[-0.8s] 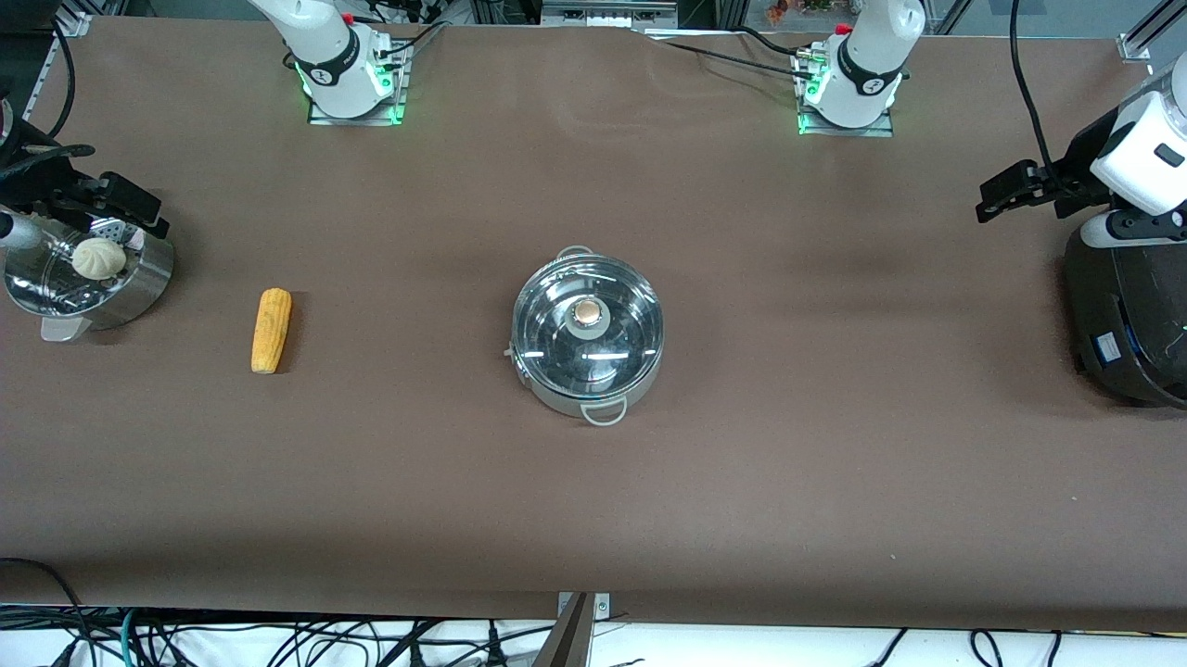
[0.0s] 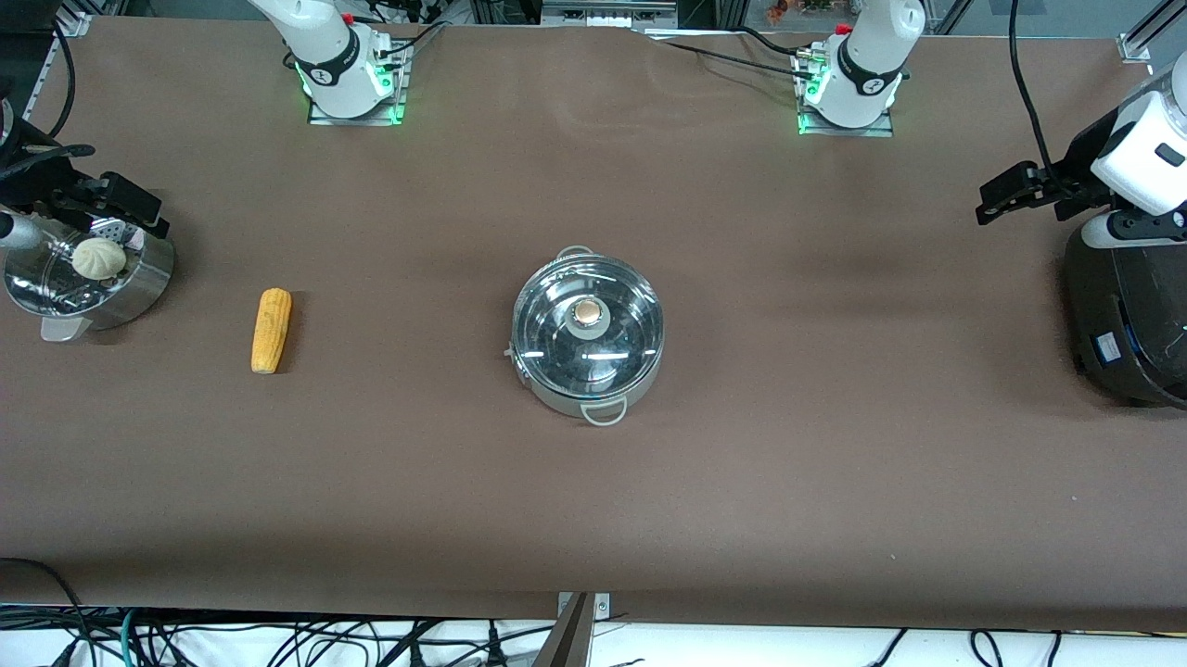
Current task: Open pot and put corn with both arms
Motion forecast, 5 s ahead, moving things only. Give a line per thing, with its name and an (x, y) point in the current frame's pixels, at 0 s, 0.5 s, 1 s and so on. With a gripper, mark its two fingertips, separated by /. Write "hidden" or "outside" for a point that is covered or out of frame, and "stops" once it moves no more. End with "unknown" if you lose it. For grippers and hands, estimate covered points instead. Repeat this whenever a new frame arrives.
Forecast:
yellow corn cob: (271, 330) (271, 330) (271, 330) (271, 330) (271, 330) (271, 330) (271, 330) (271, 330) (270, 331) (267, 335) (255, 349)
robot's left gripper: (981, 216)/(1055, 213) (982, 217)/(1055, 214) (982, 217)/(1055, 214) (982, 217)/(1055, 214) (972, 218)/(1046, 216) (916, 217)/(985, 222) (750, 246)/(813, 237) (614, 266)/(670, 250) (561, 284)/(613, 263) (561, 313)/(612, 292) (565, 318)/(604, 302)
robot's right gripper: (93, 227)/(162, 232) (93, 227)/(162, 232) (93, 227)/(162, 232) (93, 227)/(162, 232) (126, 240)/(190, 245) (178, 273)/(235, 279) (208, 298)/(260, 305) (235, 306)/(281, 317) (257, 315)/(290, 323) (265, 322)/(282, 326) (245, 332)/(262, 336)

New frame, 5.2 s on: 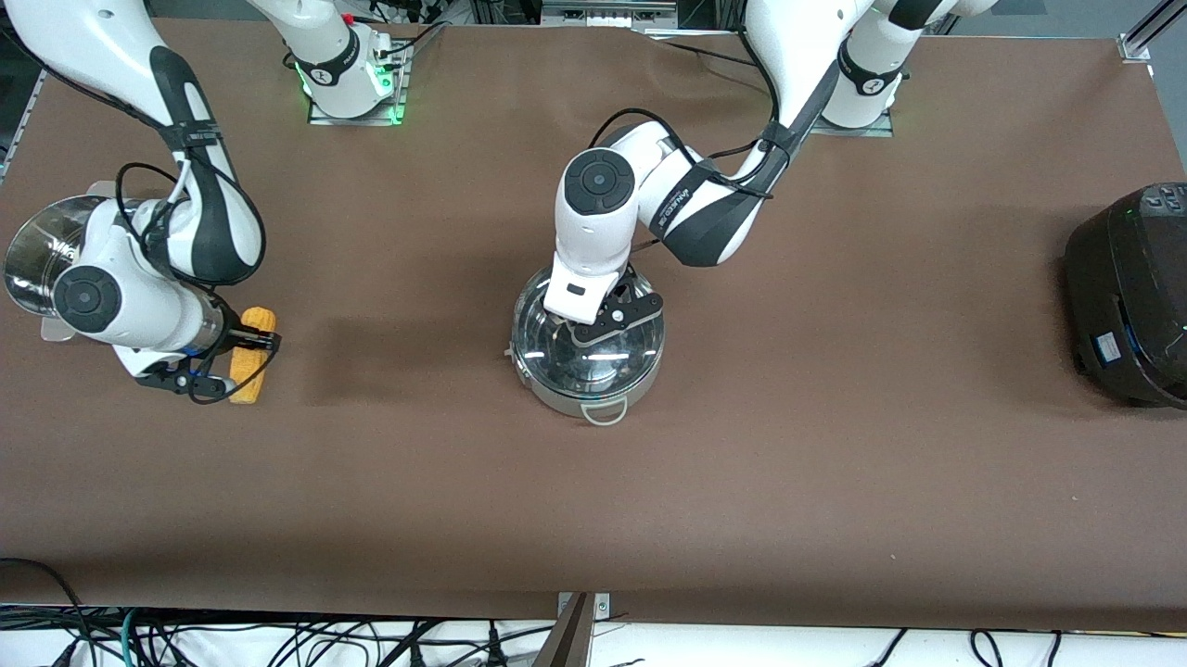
yellow corn cob: (250, 356) (263, 365) (284, 359) (385, 343) (497, 341) (545, 340) (594, 339) (616, 337) stops
glass pot lid with knob: (588, 326) (588, 326) (668, 332) (805, 288) (871, 304) (865, 315) (859, 326) stops
robot's left gripper: (569, 318)/(601, 305) (573, 319)/(600, 309) (641, 314)/(673, 305) (806, 266)/(840, 265) (859, 295)/(888, 298) (839, 303)/(864, 306) (847, 314)/(880, 320) (903, 294)/(960, 302) (953, 235)/(1020, 239) (950, 230)/(1018, 233) (951, 210)/(1024, 211)
robot's right gripper: (249, 339)/(267, 343) (261, 350)/(279, 353) (284, 343)/(303, 345) (386, 322)/(406, 323) (503, 333)/(521, 336) (598, 327)/(614, 331) (587, 324)/(618, 331) (526, 321)/(578, 331) (377, 314)/(440, 317) (221, 249)/(294, 260) (164, 254)/(237, 263)

